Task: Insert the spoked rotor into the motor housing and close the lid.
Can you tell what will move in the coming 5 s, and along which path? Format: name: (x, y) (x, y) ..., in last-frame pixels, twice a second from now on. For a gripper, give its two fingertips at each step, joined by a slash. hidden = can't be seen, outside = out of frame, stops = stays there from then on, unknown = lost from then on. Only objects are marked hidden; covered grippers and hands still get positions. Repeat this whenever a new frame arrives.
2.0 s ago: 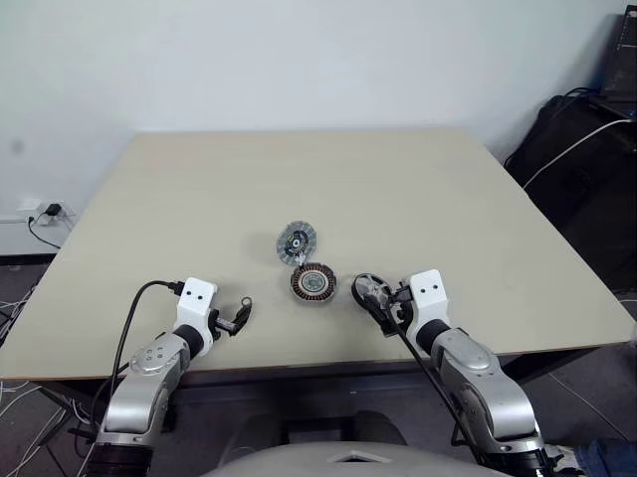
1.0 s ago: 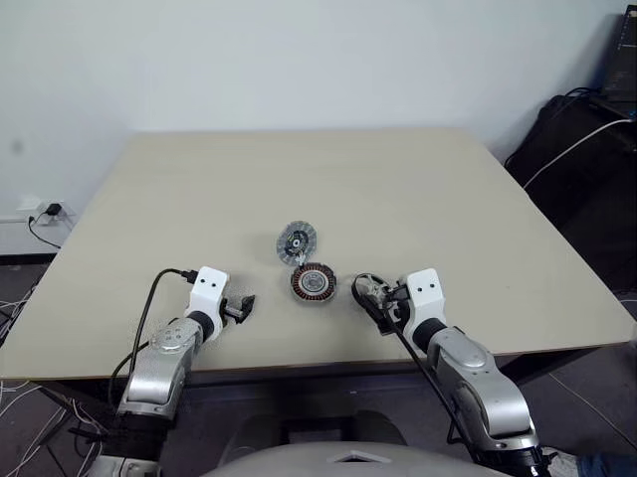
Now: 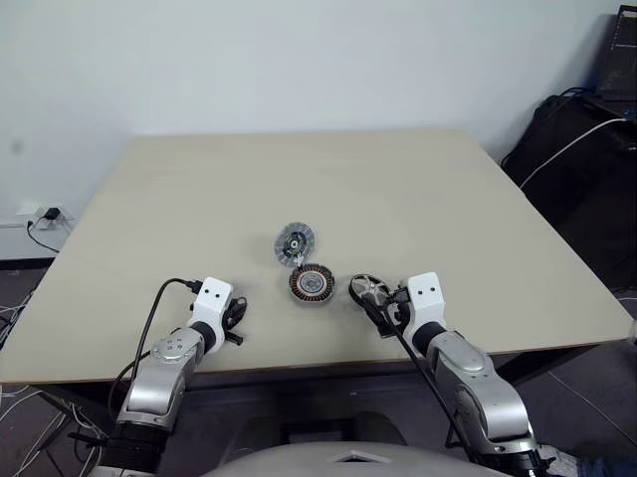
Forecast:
small metal ring bearing: (242, 301) (272, 276) (307, 275) (313, 283) (313, 283) stops
left gripper: (246, 302)/(238, 300) (276, 280)/(268, 274) (311, 278)/(303, 273) (317, 284)/(310, 281) (319, 284)/(308, 281) (322, 285)/(303, 279) (314, 267)/(303, 264) (270, 283)/(264, 283) (274, 288)/(268, 288) stops
right gripper: (361, 298)/(367, 296) (360, 297)/(366, 295) (360, 297)/(366, 295) (363, 299)/(369, 296) (363, 299)/(369, 296) (362, 299)/(368, 296) (362, 299)/(368, 296) (339, 281)/(345, 281) (313, 280)/(317, 278) (306, 284)/(311, 281) (304, 284)/(309, 281)

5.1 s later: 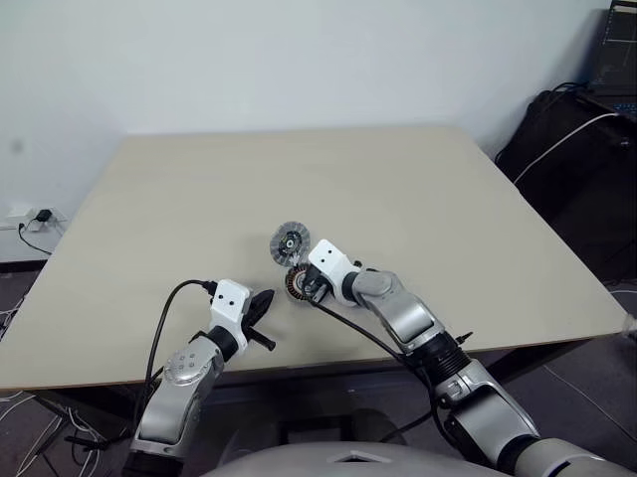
right gripper: (304, 284)/(309, 281) (302, 285)/(307, 282) (302, 285)/(307, 282) (300, 286)/(305, 282) (303, 287)/(308, 283) (366, 258)/(371, 251) (389, 291)/(394, 286) (384, 295)/(389, 290) (382, 290)/(386, 283) (388, 295)/(385, 282) (372, 287)/(373, 275)

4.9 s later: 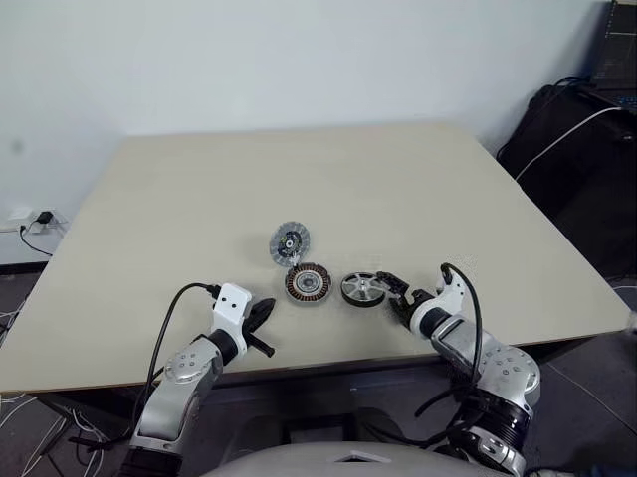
spoked rotor: (362, 290) (353, 283) (341, 274) (320, 269) (309, 277) (308, 279) (308, 281) stops
right gripper: (373, 288)/(377, 273) (363, 284)/(363, 273) (351, 280)/(350, 270) (331, 280)/(328, 270) (320, 286)/(316, 277) (319, 286)/(316, 277) (320, 282)/(316, 271) (330, 281)/(324, 266) (302, 279)/(299, 268) (303, 281)/(303, 274) (303, 284)/(304, 277)

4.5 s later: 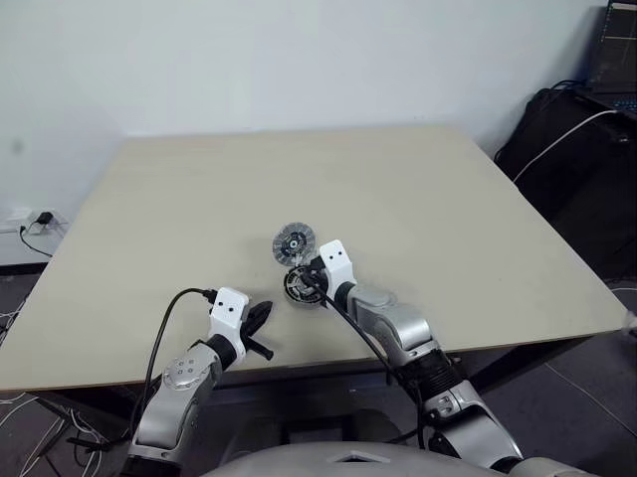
spoked rotor: (306, 284) (306, 284) (306, 283) (309, 284) (329, 286) (338, 288) (330, 289) (330, 288) (335, 288) hidden hidden
motor housing with copper coils: (306, 286) (306, 286) (306, 285) (309, 286) (329, 288) (338, 290) stops
round grey motor lid: (295, 244) (295, 244) (295, 244) (302, 245) (342, 251) (368, 257) (360, 256) (359, 257) (365, 258) (368, 263) (371, 270)
right gripper: (303, 281)/(303, 274) (303, 284)/(304, 277) (303, 287)/(305, 279) (304, 288)/(307, 280) (317, 290)/(321, 280) (317, 289)/(323, 279) (300, 287)/(306, 280) (316, 292)/(320, 281) (322, 292)/(326, 281) (320, 295)/(325, 285) (312, 300)/(316, 293)

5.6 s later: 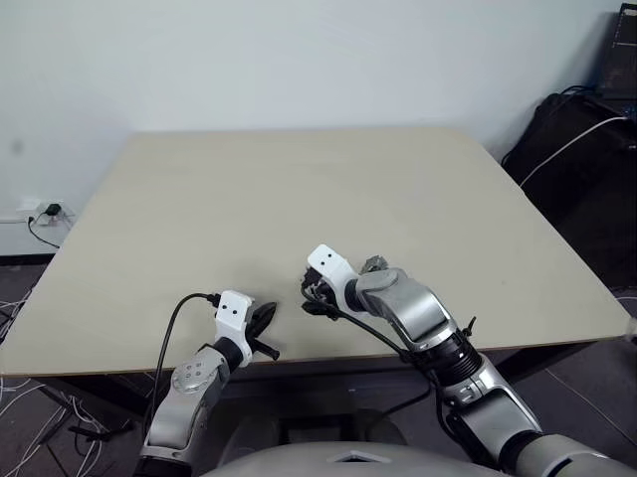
round grey motor lid: (374, 278) (374, 280) (371, 280) (358, 282) (344, 284) (333, 286) stops
right gripper: (302, 306)/(307, 301) (345, 285)/(350, 277) (393, 285)/(397, 278) (369, 282)/(374, 276) (346, 278)/(351, 274) (325, 280)/(331, 277) (317, 302)/(323, 300) (321, 295)/(327, 294) stops

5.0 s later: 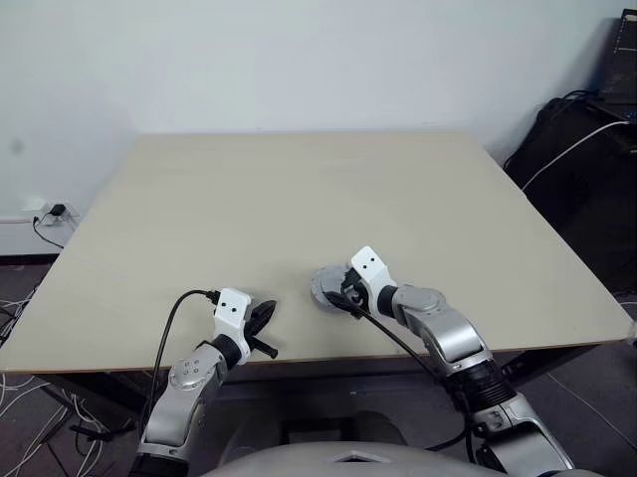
left gripper: (276, 301)/(270, 301) (279, 290)/(273, 289) (283, 276)/(277, 274) (288, 261)/(282, 259) (313, 271)/(307, 268) (321, 278)/(316, 275) (326, 278)/(321, 274) (329, 278)/(324, 274) (330, 278)/(325, 274) (327, 277)/(322, 273) (322, 275)/(317, 272)
right gripper: (323, 293)/(329, 291) (323, 293)/(329, 291) (323, 293)/(329, 291) (323, 293)/(329, 291) (323, 293)/(329, 291) (325, 294)/(331, 292) (331, 298)/(337, 296) (354, 291)/(360, 289) (363, 277)/(368, 274) (341, 289)/(345, 284) (343, 297)/(343, 288)

